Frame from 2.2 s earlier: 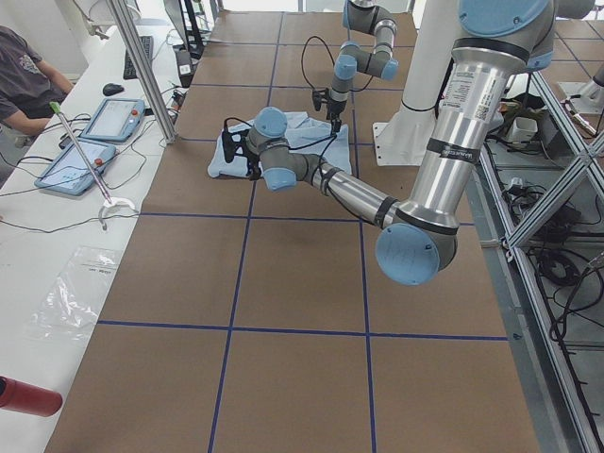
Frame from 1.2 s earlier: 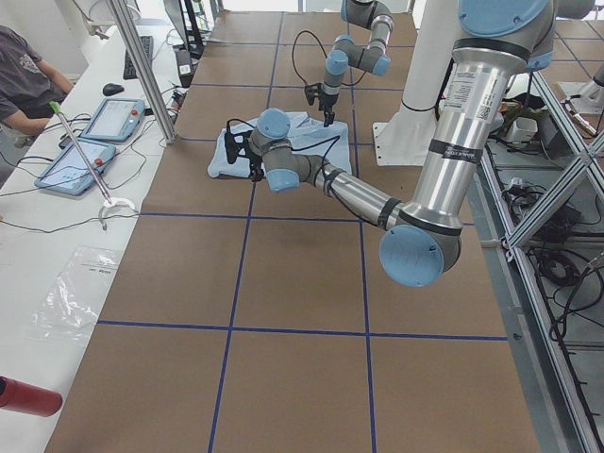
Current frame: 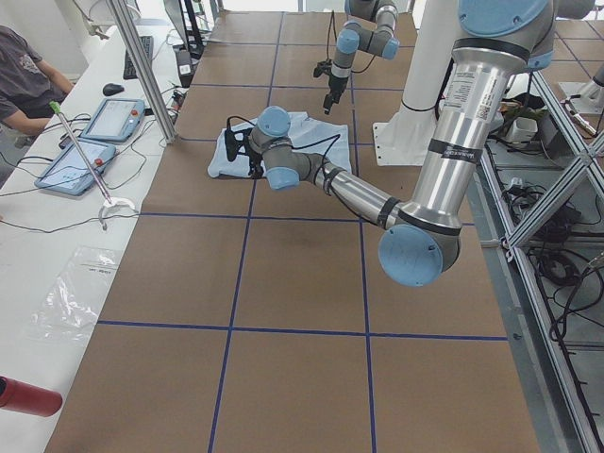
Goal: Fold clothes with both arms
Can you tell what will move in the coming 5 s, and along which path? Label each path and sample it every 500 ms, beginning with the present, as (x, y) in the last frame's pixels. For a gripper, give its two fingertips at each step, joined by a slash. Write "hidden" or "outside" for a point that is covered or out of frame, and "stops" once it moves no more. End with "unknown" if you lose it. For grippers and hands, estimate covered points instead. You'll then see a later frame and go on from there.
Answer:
robot's left gripper: (250, 174)/(247, 148) (250, 174)/(247, 149) (250, 171)/(247, 146) (250, 169)/(248, 144) (251, 168)/(249, 143) (251, 168)/(249, 142) (260, 163)/(257, 137) (302, 162)/(295, 138) (335, 168)/(323, 149) (349, 178)/(337, 160) (352, 179)/(340, 164)
robot's right gripper: (326, 113)/(334, 102) (333, 121)/(348, 117) (332, 128)/(349, 127) (330, 130)/(346, 129) (331, 131)/(343, 131) (337, 132)/(338, 132) stops

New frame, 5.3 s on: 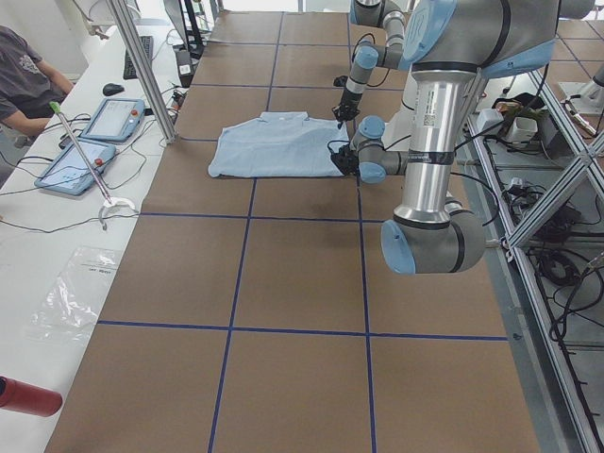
robot's left gripper: (348, 174)/(343, 168) (347, 158)/(347, 157) (357, 126)/(356, 126) (329, 113)/(329, 113) (287, 124)/(287, 124) (252, 141)/(252, 141) (237, 160)/(237, 160) (229, 174)/(224, 156) (224, 186)/(224, 163) (215, 224)/(226, 200) (214, 272)/(232, 248)
robot's right gripper: (339, 128)/(339, 128) (340, 128)/(340, 128) (350, 106)/(350, 106) (325, 95)/(325, 95) (286, 107)/(286, 107) (261, 118)/(261, 118) (252, 124)/(253, 123) (231, 109)/(245, 105) (236, 94)/(248, 88) (251, 53)/(258, 46) (277, 29)/(278, 22)

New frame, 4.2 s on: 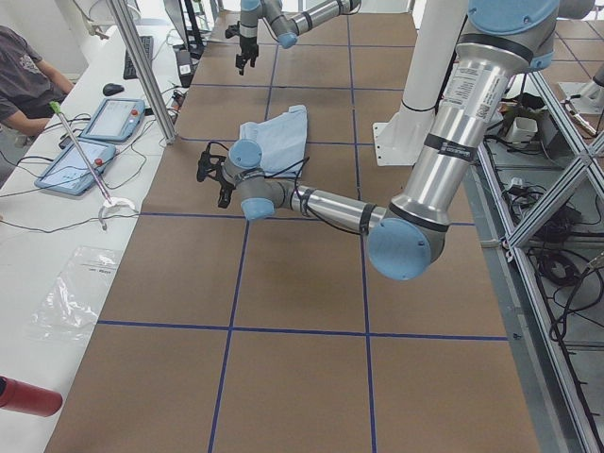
robot's left gripper: (221, 201)/(226, 177) (215, 248)/(230, 223) (209, 287)/(228, 261) (206, 275)/(227, 250) (205, 272)/(226, 247) (205, 271)/(227, 246) (199, 273)/(220, 248) (198, 273)/(217, 247) (199, 271)/(218, 245) (202, 265)/(221, 240) (204, 265)/(224, 240)
robot's right gripper: (242, 76)/(252, 69) (264, 37)/(268, 30) (283, 27)/(283, 20) (284, 24)/(283, 17) (286, 21)/(285, 14) (278, 18)/(278, 11) stops

